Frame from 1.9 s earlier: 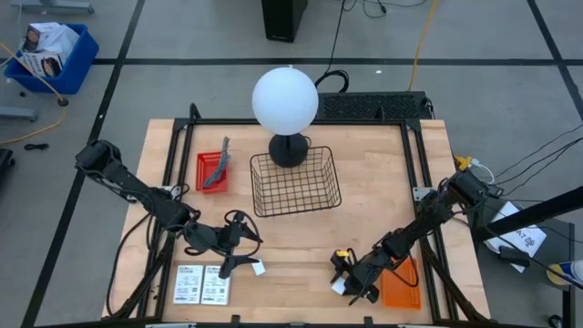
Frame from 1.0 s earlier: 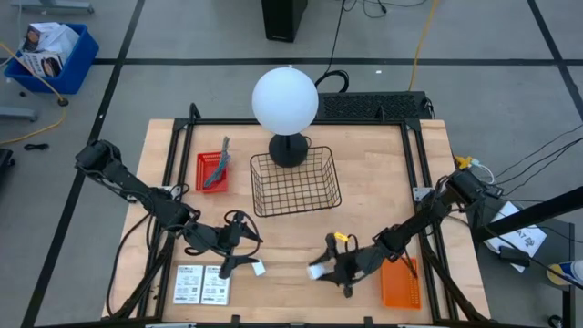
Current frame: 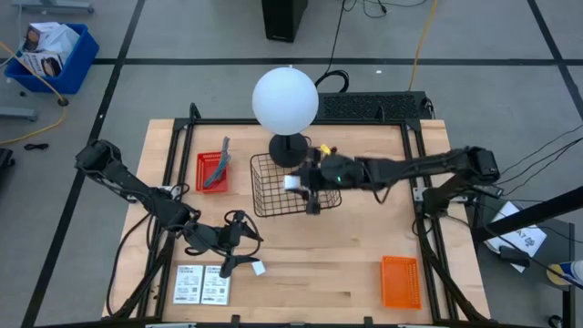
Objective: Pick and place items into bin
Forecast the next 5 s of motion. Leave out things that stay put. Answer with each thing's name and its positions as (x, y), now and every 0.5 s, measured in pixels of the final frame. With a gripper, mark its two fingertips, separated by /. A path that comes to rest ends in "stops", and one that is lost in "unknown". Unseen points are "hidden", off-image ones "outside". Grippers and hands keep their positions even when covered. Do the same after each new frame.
small white charger block: (292, 182) (295, 181) (297, 182) (298, 187) (301, 187) (305, 188) (307, 190) hidden (320, 190) stops
robot's left gripper: (264, 241)/(260, 260) (265, 239)/(261, 258) (264, 239)/(261, 258) (263, 243)/(259, 262) (263, 243)/(259, 262) (263, 242)/(259, 261) (263, 242)/(259, 261) (263, 242)/(259, 261) (263, 242)/(259, 261) (263, 239)/(260, 259) (239, 235)/(234, 257)
robot's right gripper: (286, 189)/(287, 176) (293, 186)/(294, 176) (294, 186)/(295, 177) (295, 192)/(296, 183) (298, 193)/(300, 184) (303, 195)/(304, 186) (303, 195)/(305, 186) (303, 196)/(305, 182) (291, 204)/(290, 189) (275, 264)/(267, 246) (265, 273)/(258, 256)

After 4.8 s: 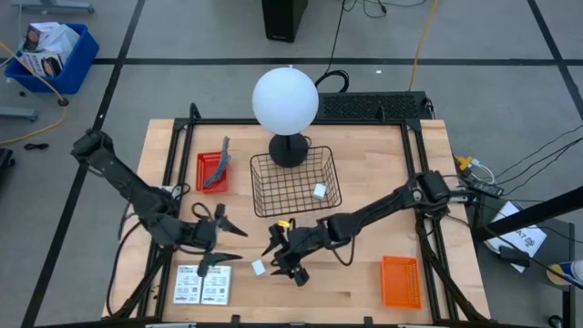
robot's left gripper: (248, 236)/(243, 257) (235, 232)/(231, 254) (235, 231)/(231, 253) (236, 231)/(231, 253) (236, 231)/(231, 253) (236, 231)/(232, 253) (237, 232)/(232, 253) (250, 226)/(250, 243) (257, 234)/(262, 243) (267, 257)/(274, 264) (257, 273)/(268, 280)
robot's right gripper: (270, 274)/(261, 256) (261, 275)/(255, 258) (259, 277)/(253, 260) (261, 276)/(255, 259) (261, 276)/(255, 259) (260, 276)/(254, 260) (281, 269)/(276, 253) (316, 247)/(312, 230) (345, 239)/(339, 221) (355, 252)/(347, 235) (365, 267)/(354, 249)

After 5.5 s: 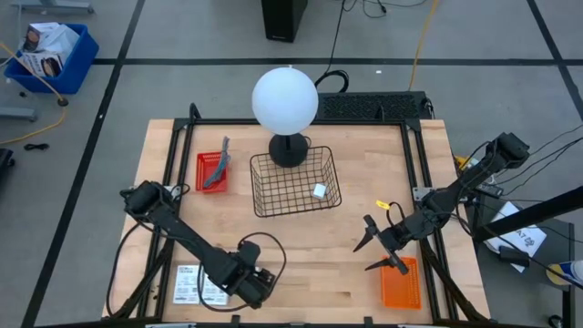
small white charger block: (254, 272) hidden hidden hidden hidden hidden (266, 242) (273, 221) (280, 201) (281, 193) (277, 195)
robot's left gripper: (243, 264)/(263, 274) (242, 265)/(262, 276) (246, 265)/(262, 274) (247, 269)/(262, 277) (251, 271)/(259, 276) (260, 265)/(268, 270) (264, 232)/(273, 238) (269, 186)/(279, 191) (281, 174)/(289, 178) (283, 186)/(287, 188) (292, 189)/(293, 190)

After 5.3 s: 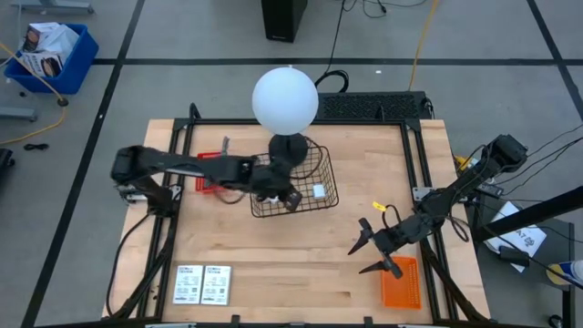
flat white printed box: (216, 285) (216, 285) (216, 285) (216, 285) (216, 285) (216, 285) (226, 283) (241, 279) (266, 277) (280, 264) (285, 259)
robot's left gripper: (294, 188)/(296, 189) (285, 209)/(286, 211) (270, 238)/(271, 241) (266, 246)/(267, 248) (241, 278)/(241, 278) (217, 292)/(218, 292) (227, 294)/(227, 294) (240, 281)/(240, 281) (264, 281)/(264, 281) (278, 269)/(278, 269) (290, 269)/(290, 269)
robot's right gripper: (359, 273)/(348, 255) (360, 273)/(348, 255) (346, 257)/(340, 239) (337, 259)/(334, 253) (329, 268)/(329, 268) (329, 268)/(329, 268) (329, 268)/(329, 268) (329, 269)/(329, 269) (329, 268)/(329, 268) (328, 264)/(328, 264) (328, 264)/(328, 264)

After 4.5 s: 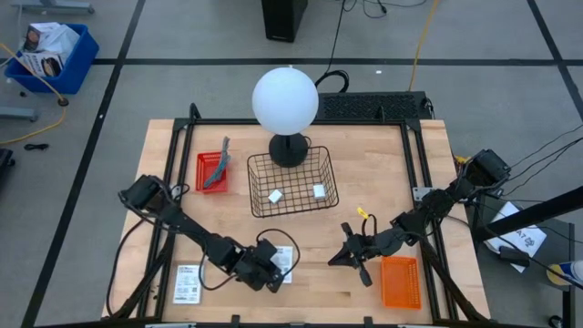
robot's left gripper: (278, 269)/(278, 269) (290, 269)/(290, 269) (286, 280)/(286, 281) (264, 264)/(264, 264) (265, 259)/(265, 259) (272, 261)/(272, 262) (272, 262)/(272, 262) (274, 266)/(274, 266) (281, 272)/(281, 272) stops
robot's right gripper: (328, 264)/(328, 264) (328, 264)/(328, 264) (316, 273)/(316, 273) (304, 265)/(304, 265) (305, 260)/(305, 260) (300, 260)/(300, 260) (293, 269)/(293, 269) (291, 272)/(291, 272) (287, 265)/(287, 265) stops

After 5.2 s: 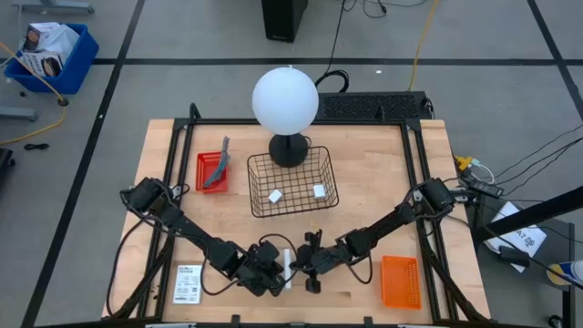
robot's left gripper: (284, 269)/(284, 269) (282, 271)/(283, 271) (274, 262)/(275, 262) (269, 247)/(269, 248) (261, 244)/(261, 245) (255, 244)/(255, 244) (264, 295)/(264, 296) (238, 273)/(238, 274) stops
robot's right gripper: (291, 267)/(291, 267) (299, 266)/(299, 266) (311, 256)/(310, 256) (309, 265)/(300, 251) (290, 258)/(287, 236) (293, 265)/(287, 244) (298, 262)/(291, 243) (300, 266)/(288, 251) (298, 270)/(283, 261) stops

